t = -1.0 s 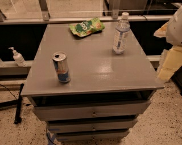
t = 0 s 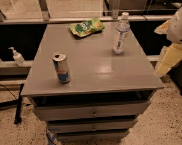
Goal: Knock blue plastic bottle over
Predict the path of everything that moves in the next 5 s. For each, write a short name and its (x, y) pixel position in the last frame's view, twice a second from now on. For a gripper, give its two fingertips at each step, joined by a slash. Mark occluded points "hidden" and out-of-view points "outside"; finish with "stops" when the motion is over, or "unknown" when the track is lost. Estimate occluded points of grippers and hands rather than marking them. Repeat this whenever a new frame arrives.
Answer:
clear plastic bottle with blue label: (121, 35) (121, 35) (121, 35) (121, 35) (121, 35) (121, 34) (121, 32) (114, 27) (105, 25) (104, 39) (106, 49)
robot gripper with yellow fingers: (156, 74)/(155, 31) (146, 64)/(150, 24) (135, 53)/(144, 17) (123, 47)/(138, 18) (117, 43)/(130, 22) (114, 39)/(124, 25) (115, 33)/(120, 27) (108, 30)/(112, 22) (100, 30)/(99, 20) (102, 46)/(98, 36) (104, 57)/(99, 47)

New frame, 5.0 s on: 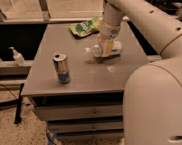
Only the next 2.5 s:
robot gripper with yellow fingers: (104, 57)/(99, 47) (106, 60)/(100, 50) (109, 61)/(98, 48) (114, 61)/(100, 43) (123, 57)/(112, 35) (132, 53)/(123, 27)

